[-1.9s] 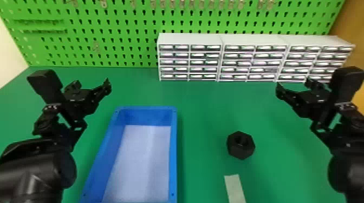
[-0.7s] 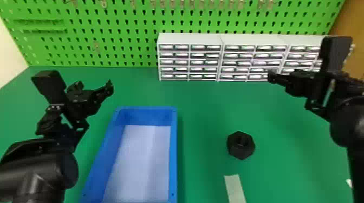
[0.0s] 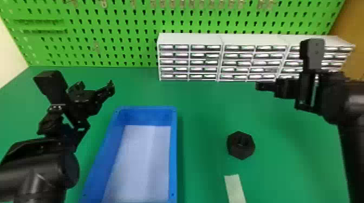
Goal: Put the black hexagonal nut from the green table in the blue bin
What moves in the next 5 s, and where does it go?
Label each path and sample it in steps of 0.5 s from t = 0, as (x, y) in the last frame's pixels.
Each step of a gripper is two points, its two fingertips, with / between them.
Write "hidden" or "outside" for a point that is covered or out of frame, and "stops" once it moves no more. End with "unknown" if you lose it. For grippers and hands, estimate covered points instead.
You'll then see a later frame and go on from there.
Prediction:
robot's right gripper: (257, 84)/(279, 84) (249, 96)/(269, 96) (244, 112)/(263, 112) (243, 122)/(263, 121) (244, 132)/(265, 132) (245, 137)/(266, 137) (246, 138)/(266, 138) (246, 140)/(266, 140) (243, 139)/(263, 139) (244, 139)/(263, 139) (244, 144)/(263, 144)

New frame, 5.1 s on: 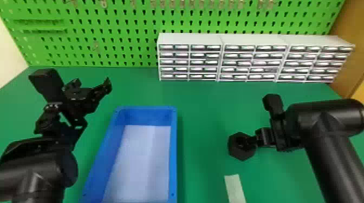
black hexagonal nut: (242, 146) (241, 140) (240, 134) (239, 122) (236, 101) (234, 80) (226, 72) (214, 72) (203, 73) (190, 81) (177, 90)
robot's right gripper: (244, 145)/(263, 145) (250, 144)/(254, 144) (247, 138)/(251, 138) (245, 121)/(249, 121) (241, 99)/(246, 98) (239, 78)/(243, 77) (238, 59)/(242, 58) (226, 63)/(231, 62) (208, 70)/(212, 69) (194, 79)/(198, 78) (181, 86)/(185, 84)

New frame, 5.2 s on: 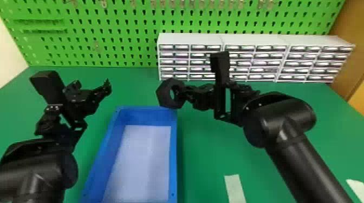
black hexagonal nut: (172, 94) (162, 108) (155, 117) (154, 123) (155, 129) (154, 132) stops
robot's right gripper: (176, 90)/(179, 89) (165, 105)/(169, 103) (158, 114)/(162, 112) (155, 115)/(159, 113) (153, 117)/(163, 111) (157, 116)/(177, 105) (167, 102)/(189, 93) (193, 80)/(216, 73) (226, 68)/(253, 65) (254, 68)/(283, 67) (270, 77)/(301, 77)

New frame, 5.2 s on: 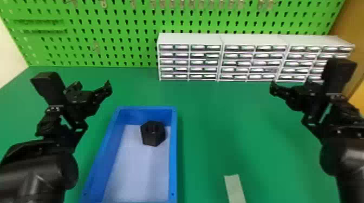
robot's right gripper: (273, 82)/(304, 82) (275, 91)/(307, 91) (272, 99)/(304, 98) (272, 100)/(304, 98) (275, 100)/(308, 98) stops

